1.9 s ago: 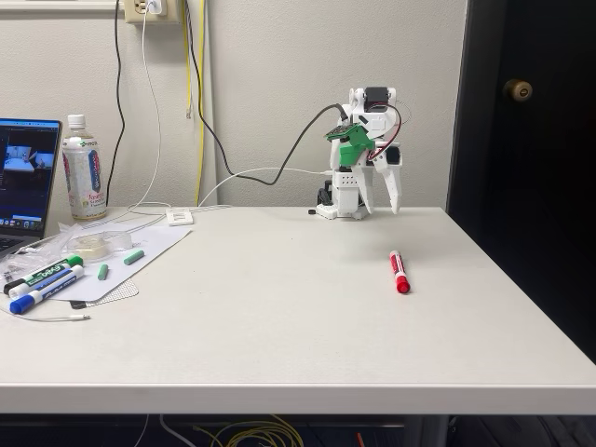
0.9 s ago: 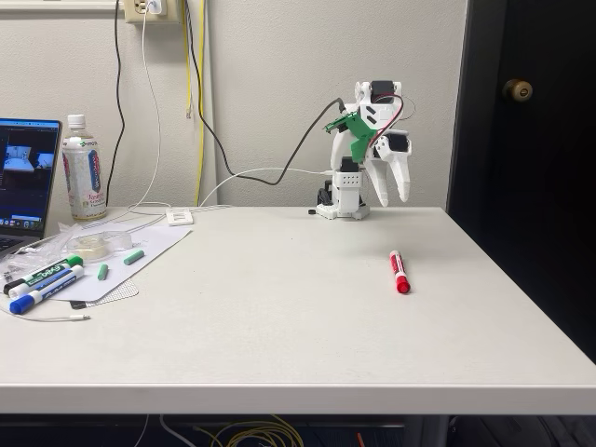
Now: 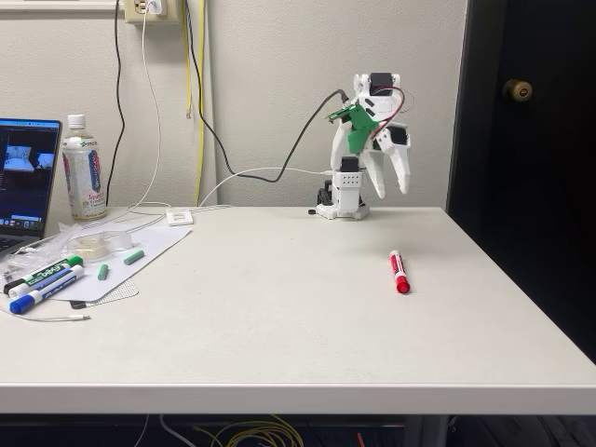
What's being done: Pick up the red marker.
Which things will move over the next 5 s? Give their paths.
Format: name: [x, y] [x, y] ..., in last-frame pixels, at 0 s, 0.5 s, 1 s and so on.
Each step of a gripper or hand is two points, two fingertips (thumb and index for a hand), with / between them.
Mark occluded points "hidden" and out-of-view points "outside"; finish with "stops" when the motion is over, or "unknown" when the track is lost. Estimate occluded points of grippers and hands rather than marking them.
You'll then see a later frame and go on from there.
red marker: [399, 272] [399, 272] [399, 272] [399, 272] [399, 272] [399, 272] [399, 272] [396, 267] [393, 259] [393, 259] [396, 252]
white robot gripper: [382, 197]/[405, 194] [387, 203]/[412, 199] [381, 214]/[410, 213] [378, 240]/[408, 241] [382, 253]/[412, 255] [382, 263]/[412, 265] [385, 271]/[414, 273] [389, 272]/[411, 276] [388, 272]/[399, 275] [388, 272]/[399, 275] [394, 268]/[402, 270]

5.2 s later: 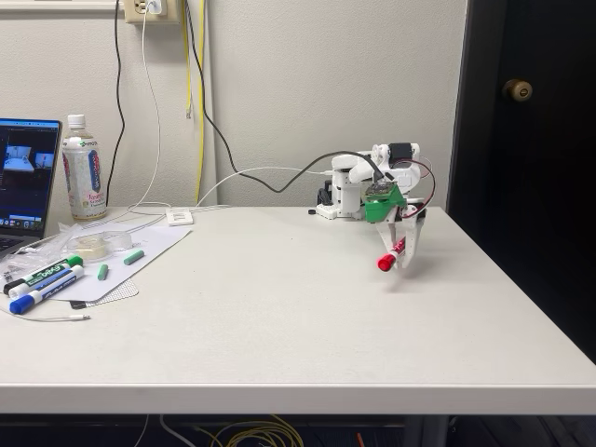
red marker: [397, 250] [377, 152] [354, 102] [348, 113] [350, 126] [350, 124] [355, 190] [315, 250] [269, 270] stops
white robot gripper: [396, 266]/[403, 268] [380, 170]/[385, 167] [359, 119]/[360, 115] [354, 129]/[355, 126] [357, 140]/[358, 135] [357, 140]/[358, 136] [354, 140]/[356, 137] [353, 140]/[355, 138] [352, 140]/[354, 139] [351, 141]/[353, 140] [345, 142]/[347, 141]
human hand: outside outside outside [519, 161]/[523, 166] [385, 104]/[376, 135] [379, 128]/[375, 137] [371, 193]/[364, 190] [325, 246]/[311, 240] [285, 261]/[262, 258] [286, 261]/[257, 257] [345, 252]/[319, 246]

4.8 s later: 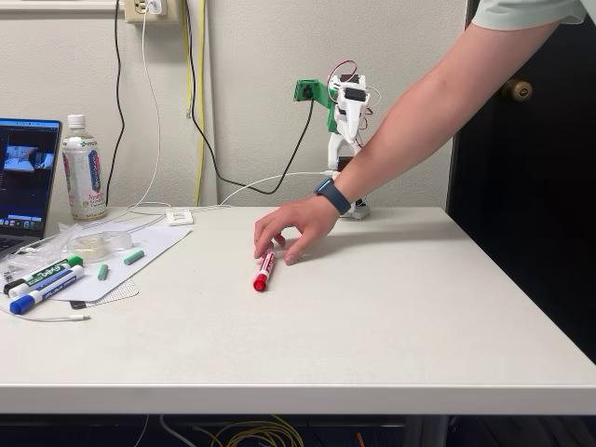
white robot gripper: [351, 141]/[353, 140] [336, 143]/[337, 142] [317, 170]/[319, 170] [298, 197]/[301, 197] [276, 216]/[286, 217] [259, 232]/[275, 236] [251, 244]/[273, 251] [248, 255]/[274, 261] [247, 264]/[275, 269] [245, 273]/[277, 277] [249, 274]/[275, 278]
human hand: [286, 261]/[256, 256] [434, 239]/[413, 230] outside outside outside outside outside outside outside outside outside

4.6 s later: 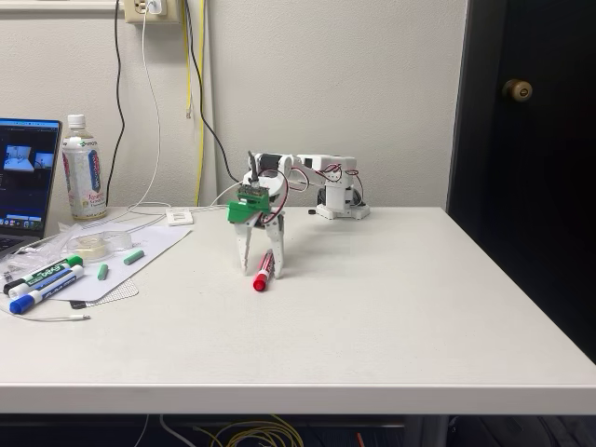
red marker: [264, 270] [264, 269] [264, 268] [297, 228] [330, 189] [363, 157] [396, 139] [383, 143] [374, 142] [392, 137] [416, 188]
white robot gripper: [245, 275]/[277, 278] [250, 274]/[274, 278] [255, 273]/[270, 278] [289, 234]/[300, 237] [322, 195]/[330, 195] [355, 164]/[360, 163] [386, 147]/[391, 145] [375, 150]/[379, 148] [366, 147]/[369, 144] [361, 148]/[364, 146] [359, 148]/[361, 146]
human hand: outside outside outside outside outside outside outside [440, 96]/[438, 109] [403, 124]/[387, 130] [414, 133]/[404, 136] [435, 189]/[429, 186]

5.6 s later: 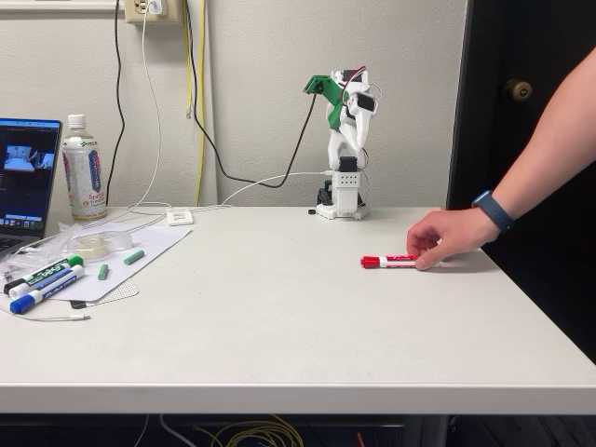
white robot gripper: [358, 155]/[359, 154] [354, 170]/[357, 169] [355, 176]/[358, 176] [359, 187]/[362, 186] [368, 206]/[370, 205] [375, 218]/[378, 218] [378, 223]/[381, 224] [383, 230]/[390, 231] [386, 242]/[395, 247] [389, 257]/[398, 261] [391, 261]/[399, 266]
human hand: [418, 265]/[411, 255] [419, 264]/[411, 255] [422, 266]/[411, 255] [425, 270]/[412, 257] [455, 264]/[447, 255] [574, 241]/[585, 248] outside outside outside outside outside

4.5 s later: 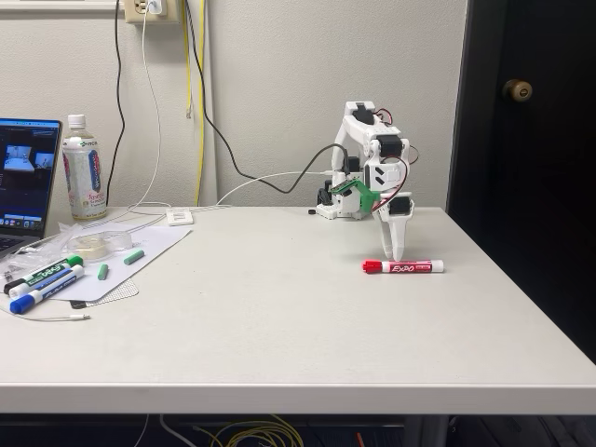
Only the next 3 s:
red marker: [403, 266] [403, 266] [403, 266] [403, 255] [402, 220] [397, 172] [382, 162]
white robot gripper: [389, 257]/[398, 261] [391, 261]/[399, 266] [392, 265]/[400, 271] [392, 255]/[400, 260] [391, 223]/[400, 225] [384, 175]/[394, 173] [369, 164]/[377, 159]

